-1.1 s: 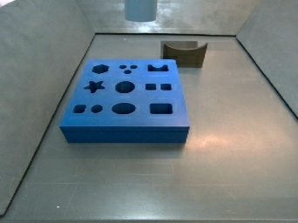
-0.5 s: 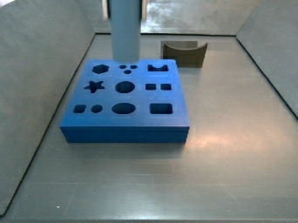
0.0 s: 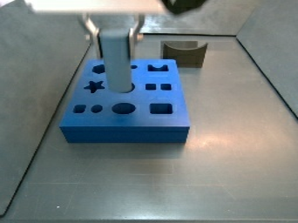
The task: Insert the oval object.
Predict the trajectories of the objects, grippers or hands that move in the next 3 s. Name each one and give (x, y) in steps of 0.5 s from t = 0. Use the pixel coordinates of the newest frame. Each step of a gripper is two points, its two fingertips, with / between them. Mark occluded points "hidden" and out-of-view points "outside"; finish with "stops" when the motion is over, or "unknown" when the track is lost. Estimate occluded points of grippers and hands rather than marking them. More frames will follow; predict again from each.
gray-blue oval peg: (117, 61) (122, 81) (123, 85) (120, 86) (119, 86) (121, 92) (116, 104)
gripper: (128, 58)/(105, 58) (133, 77)/(111, 76) (133, 82)/(111, 81) (130, 82)/(108, 81) (129, 82)/(108, 81) (131, 88)/(110, 87) (126, 101)/(107, 100)

